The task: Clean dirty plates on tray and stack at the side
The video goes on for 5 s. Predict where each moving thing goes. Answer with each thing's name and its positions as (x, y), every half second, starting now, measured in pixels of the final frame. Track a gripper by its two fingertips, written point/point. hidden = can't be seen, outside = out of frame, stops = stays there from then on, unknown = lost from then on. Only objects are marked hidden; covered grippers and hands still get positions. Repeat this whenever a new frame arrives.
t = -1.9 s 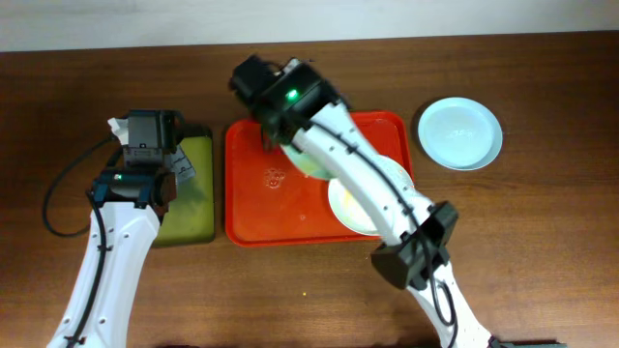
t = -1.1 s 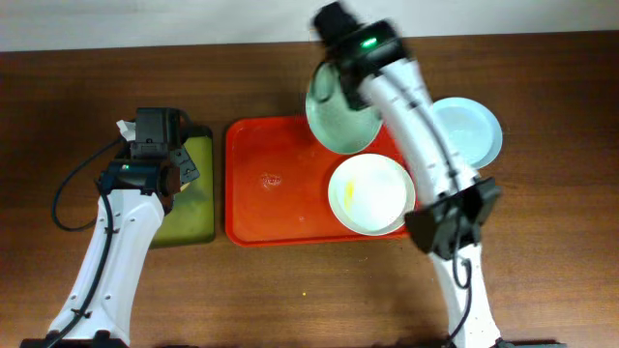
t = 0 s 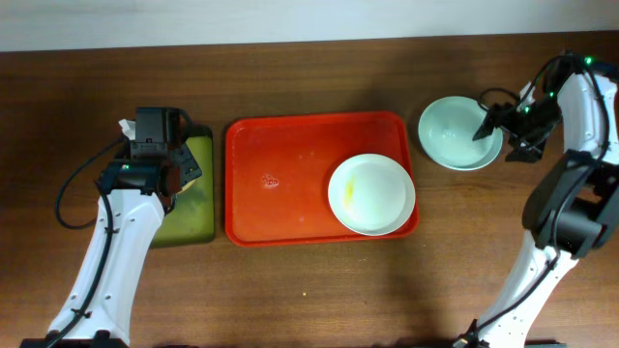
white plate: (371, 194) (371, 194) (370, 194) (360, 195) (340, 197) (322, 194) (307, 185) (291, 177) stops
green and yellow sponge: (181, 181) (187, 183) (187, 183) (187, 183) (187, 183) (192, 182) (215, 181) (272, 179) (268, 185) (266, 177) (264, 173)
robot's left gripper: (169, 169)/(169, 169) (172, 173)/(172, 173) (173, 173)/(173, 173) (173, 173)/(173, 173) (173, 174)/(173, 174) (174, 174)/(174, 174) (200, 166)/(200, 166) (282, 167)/(282, 167) (251, 175)/(251, 175) (288, 164)/(288, 164) (277, 164)/(277, 164)
robot's right gripper: (475, 135)/(505, 154) (385, 169)/(420, 167) (395, 194)/(415, 192) (390, 194)/(410, 194) (389, 194)/(407, 195) (352, 191)/(371, 190) (340, 177)/(340, 177) (329, 173)/(329, 173) stops

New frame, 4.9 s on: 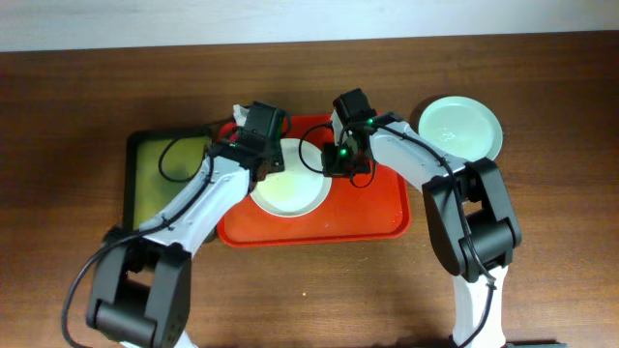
white plate: (289, 177) (288, 177) (289, 176) (309, 144) (327, 128) (334, 154) (391, 144) (448, 133) (459, 130) stops
green and yellow sponge: (265, 171) (261, 179) (205, 187) (169, 190) stops
robot's left gripper: (258, 154)/(258, 154) (246, 180)/(246, 180) (198, 154)/(198, 154) (162, 188)/(178, 177) (128, 168)/(172, 139) stops
robot's right gripper: (328, 173)/(328, 173) (326, 174)/(327, 174) (334, 170)/(334, 170) (314, 122)/(314, 122) (306, 115)/(306, 115) (375, 121)/(375, 121) (512, 120)/(512, 120) (499, 125)/(518, 133) (488, 137)/(529, 155) (475, 196)/(531, 194) (412, 226)/(459, 192)

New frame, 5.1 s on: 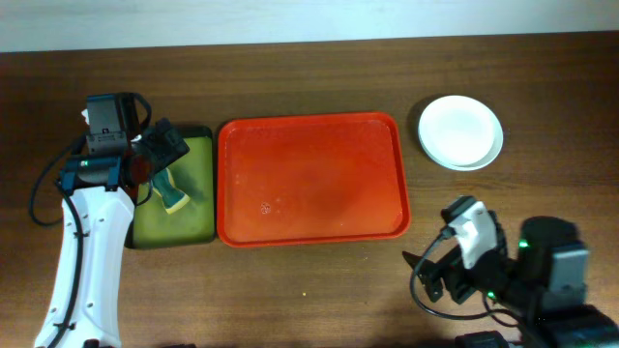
robot's left gripper: (128, 168)/(173, 138) (128, 168)/(173, 138) (128, 168)/(173, 138) (128, 168)/(173, 138) (124, 177)/(170, 147) (134, 229)/(190, 220) (157, 220)/(209, 218) (148, 222)/(203, 218) stops
robot's right gripper: (401, 249)/(442, 214) (395, 237)/(439, 207) (430, 212)/(483, 201) (446, 206)/(500, 206) stops

